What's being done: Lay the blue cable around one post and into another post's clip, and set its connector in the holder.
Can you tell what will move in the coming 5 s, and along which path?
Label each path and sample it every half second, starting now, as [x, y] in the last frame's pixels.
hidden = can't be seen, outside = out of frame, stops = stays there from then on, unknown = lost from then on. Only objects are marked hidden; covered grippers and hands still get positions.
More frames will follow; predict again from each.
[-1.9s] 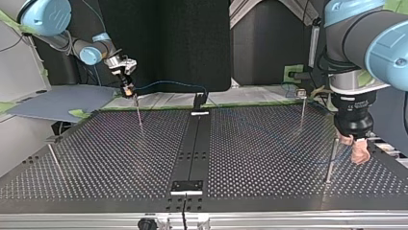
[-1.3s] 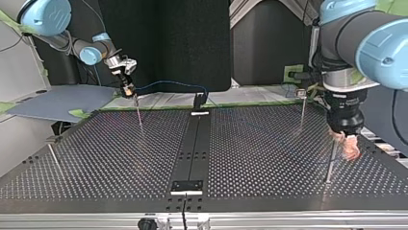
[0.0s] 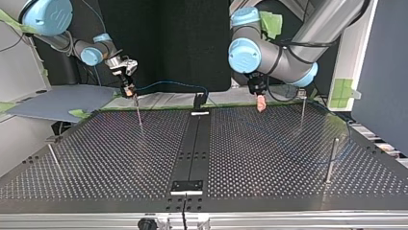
robot's left gripper: [259, 97] [240, 90] [218, 80] [198, 66] [175, 54] [166, 52] [171, 62] [172, 65] [164, 72] [160, 86] [153, 85]
robot's right gripper: [131, 91] [131, 91] [131, 91] [131, 91] [130, 91] [130, 91] [130, 91] [130, 91] [131, 91] [128, 91] [123, 91]

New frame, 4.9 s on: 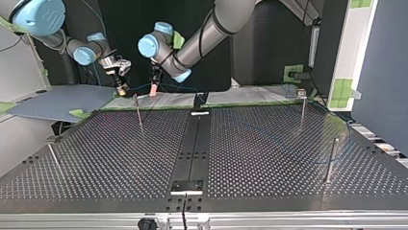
robot's left gripper: [155, 88] [157, 77] [161, 83] [162, 82] [153, 79] [155, 74] [164, 80] [169, 87] [166, 91] [161, 93] [159, 96]
robot's right gripper: [124, 91] [121, 91] [122, 91] [121, 92] [121, 93] [121, 93] [122, 92] [123, 92] [119, 95] [116, 100] [114, 102]

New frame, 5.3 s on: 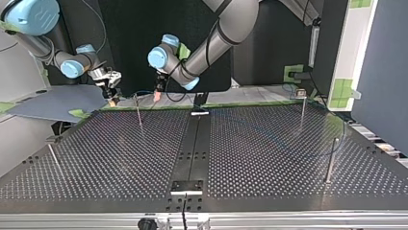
robot's left gripper: [158, 96] [154, 93] [156, 96] [162, 99] [164, 100] [162, 98] [156, 93] [159, 89] [161, 85] [166, 85] [172, 88]
robot's right gripper: [114, 102] [113, 101] [111, 102] [109, 106] stops

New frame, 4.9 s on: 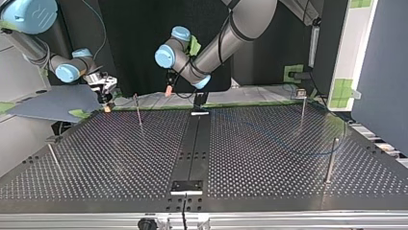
robot's left gripper: [171, 88] [169, 89] [167, 91] [167, 91] [169, 93] [170, 94] [174, 93] [173, 96] [172, 98] [180, 103] [188, 103]

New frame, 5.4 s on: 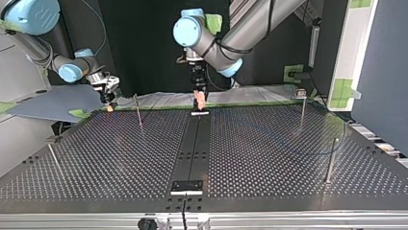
robot's left gripper: [201, 98] [219, 96] [245, 96] [268, 92] [296, 101] [333, 105] [330, 109] [330, 115] [343, 119] [336, 132] [345, 144]

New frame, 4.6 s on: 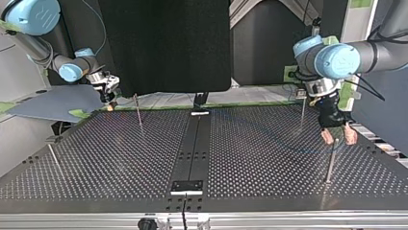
blue cable: [245, 122] [245, 121] [246, 125] [245, 126] [243, 126] [239, 126] [236, 125] [233, 125] [228, 124] [220, 122] [218, 121]
robot's left gripper: [337, 134] [348, 147] [358, 161] [359, 159] [359, 160] [357, 159] [350, 157] stops
robot's right gripper: [112, 106] [112, 106] [112, 106] [111, 106] [105, 106] [96, 109] [90, 109] [85, 113] [80, 121] [55, 128] [50, 129]

